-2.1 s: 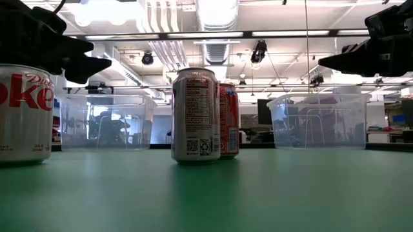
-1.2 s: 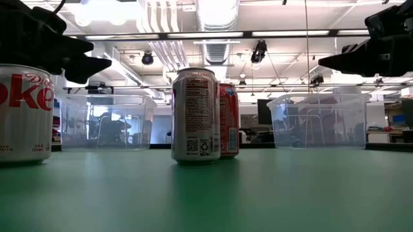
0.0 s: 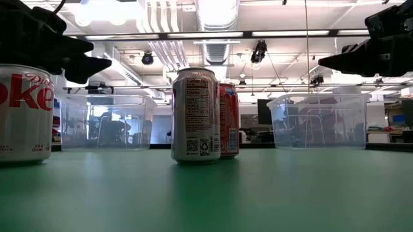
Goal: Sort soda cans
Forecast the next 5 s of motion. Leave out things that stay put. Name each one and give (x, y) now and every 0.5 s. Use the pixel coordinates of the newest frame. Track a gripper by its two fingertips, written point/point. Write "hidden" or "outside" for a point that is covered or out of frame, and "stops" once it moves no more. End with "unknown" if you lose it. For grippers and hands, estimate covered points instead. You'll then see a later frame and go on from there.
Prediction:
clear plastic bin: (319, 121) (319, 121) (319, 121) (319, 121) (319, 121) (319, 121) (319, 121) (317, 121) (276, 90) (232, 102) (211, 115)
left gripper: (112, 63)/(94, 46) (112, 63)/(94, 46) (112, 63)/(94, 46) (112, 63)/(94, 46) (112, 63)/(94, 46) (112, 63)/(94, 46) (112, 61)/(94, 31) (112, 64)/(108, 29) (109, 61)/(106, 27) (107, 33)/(102, 8) (98, 33)/(108, 13)
right gripper: (318, 63)/(319, 61) (318, 63)/(319, 61) (318, 63)/(319, 61) (324, 22)/(327, 19) (311, 17)/(317, 14) (276, 46)/(289, 49) (267, 97)/(286, 96) (270, 111)/(272, 111) (258, 63)/(261, 64) (230, 77)/(233, 78) (214, 80)/(217, 81)

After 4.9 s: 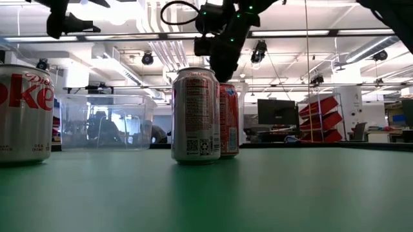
clear plastic bin: (106, 122) (106, 122) (106, 122) (106, 121) (112, 116) (122, 112) (128, 114) (132, 116) (132, 120) stops
left gripper: (101, 30)/(110, 7) (88, 44)/(99, 37) (99, 80)/(108, 74) (100, 98)/(105, 95) (119, 102)/(121, 101) (152, 96)/(154, 96) (160, 100)/(162, 99) (166, 102)/(169, 101) (169, 101)/(177, 100) (166, 89)/(179, 85) (159, 64)/(169, 60)
right gripper: (217, 88)/(220, 90) (201, 45)/(203, 47) (206, 26)/(210, 35) (224, 24)/(229, 30) (237, 22)/(242, 26) (244, 25)/(247, 28) (257, 38)/(261, 41) (264, 47)/(270, 50) (262, 50)/(270, 52) (266, 49)/(275, 51) (278, 39)/(291, 45)

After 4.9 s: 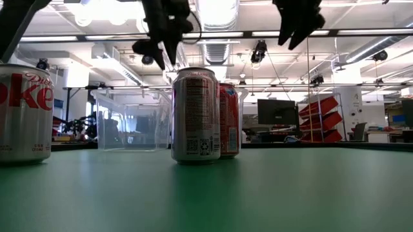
clear plastic bin: hidden hidden hidden hidden hidden hidden hidden (381, 26) (301, 10) (276, 13) (283, 36)
left gripper: (163, 70)/(174, 66) (143, 41)/(148, 35) (136, 32)/(138, 14) (132, 5)/(138, 4) outside outside outside outside outside outside outside
right gripper: (280, 45)/(290, 50) (269, 14)/(296, 28) outside outside outside outside outside outside outside outside outside

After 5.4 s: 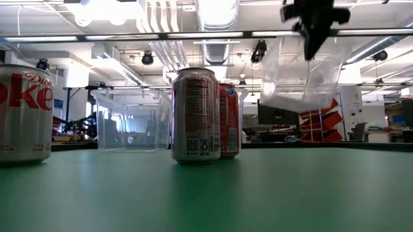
clear plastic bin: (305, 72) (303, 109) (296, 117) stops
slim silver can with red band: hidden hidden hidden hidden hidden hidden hidden hidden hidden (255, 42) (275, 81)
right gripper: (307, 61)/(309, 60) (307, 98)/(310, 98) (296, 107)/(300, 108) (286, 90)/(290, 90) (242, 62)/(260, 69) (188, 56)/(222, 71) (177, 87)/(212, 93) (189, 94)/(212, 96) (219, 43)/(242, 44) (245, 31)/(267, 31) (265, 78)/(285, 77)

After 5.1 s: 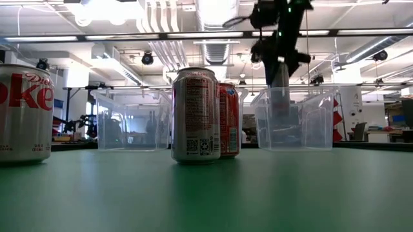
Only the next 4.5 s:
slim silver can with red band: (279, 89) (284, 112) (285, 119) stops
right gripper: (269, 87)/(288, 86) (272, 106)/(292, 102) (270, 97)/(290, 94) (289, 63)/(305, 70) (339, 38)/(351, 49) (376, 37)/(383, 52) (391, 60)/(397, 68) (407, 82)/(410, 84) (394, 60)/(403, 58) (374, 26)/(390, 23)

